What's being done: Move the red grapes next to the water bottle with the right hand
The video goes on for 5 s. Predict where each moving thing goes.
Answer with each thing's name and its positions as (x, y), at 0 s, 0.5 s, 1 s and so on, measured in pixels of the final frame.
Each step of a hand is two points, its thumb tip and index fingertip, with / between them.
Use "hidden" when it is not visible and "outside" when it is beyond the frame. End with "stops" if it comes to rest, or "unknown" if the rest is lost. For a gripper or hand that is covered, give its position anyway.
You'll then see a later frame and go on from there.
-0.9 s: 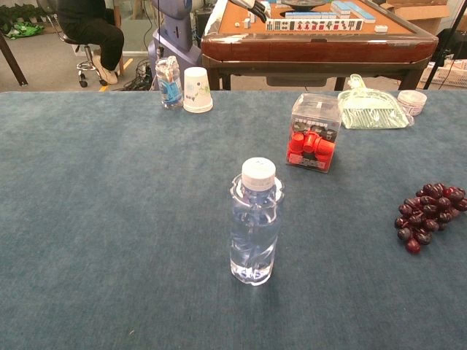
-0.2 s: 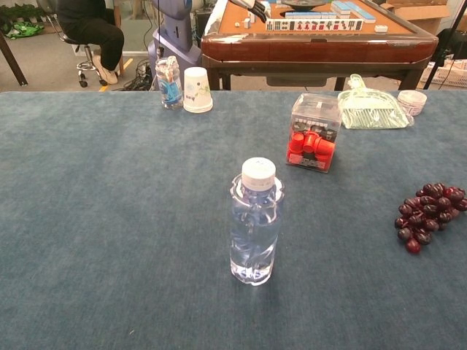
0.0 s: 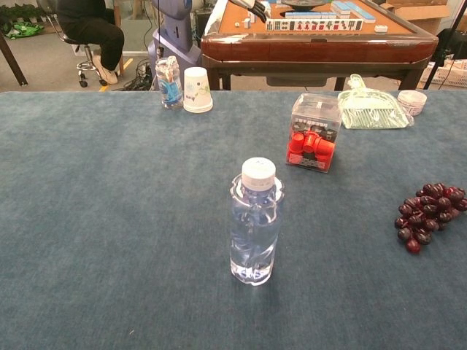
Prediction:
bunch of red grapes: (429, 213) (429, 213) (421, 208) (399, 205) (377, 207) (355, 204) (314, 200) (288, 196) (282, 192) stops
right robot hand: outside (466, 191)/(430, 129) (451, 196)/(404, 141) (419, 201)/(405, 173) (393, 205)/(387, 186) (366, 206)/(358, 187) (319, 195)/(322, 187) (287, 197)/(287, 187) (280, 195)/(271, 179) (287, 192)/(245, 135) (374, 179)/(312, 109)

